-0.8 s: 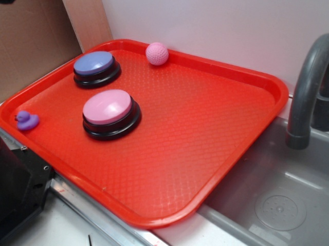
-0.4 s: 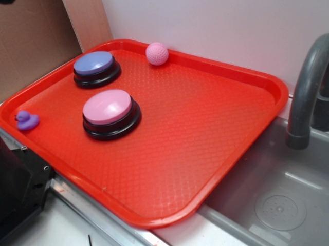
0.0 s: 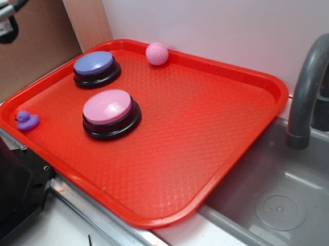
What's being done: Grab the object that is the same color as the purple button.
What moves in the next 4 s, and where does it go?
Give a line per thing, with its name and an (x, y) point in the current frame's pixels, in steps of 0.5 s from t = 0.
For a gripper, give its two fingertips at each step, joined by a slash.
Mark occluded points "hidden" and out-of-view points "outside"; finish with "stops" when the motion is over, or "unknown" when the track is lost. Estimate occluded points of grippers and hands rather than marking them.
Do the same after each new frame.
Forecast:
purple rubber duck: (27, 121) (27, 121) (27, 121) (27, 121) (27, 121) (27, 121) (27, 121) (26, 122) (24, 108)
robot's right gripper: outside/(17, 38) outside/(18, 65) (70, 66)/(91, 81) (38, 57)/(58, 72) (37, 73)/(56, 88) (22, 86)/(40, 101) (25, 105)/(41, 121) (29, 114)/(42, 127) (31, 109)/(42, 119)

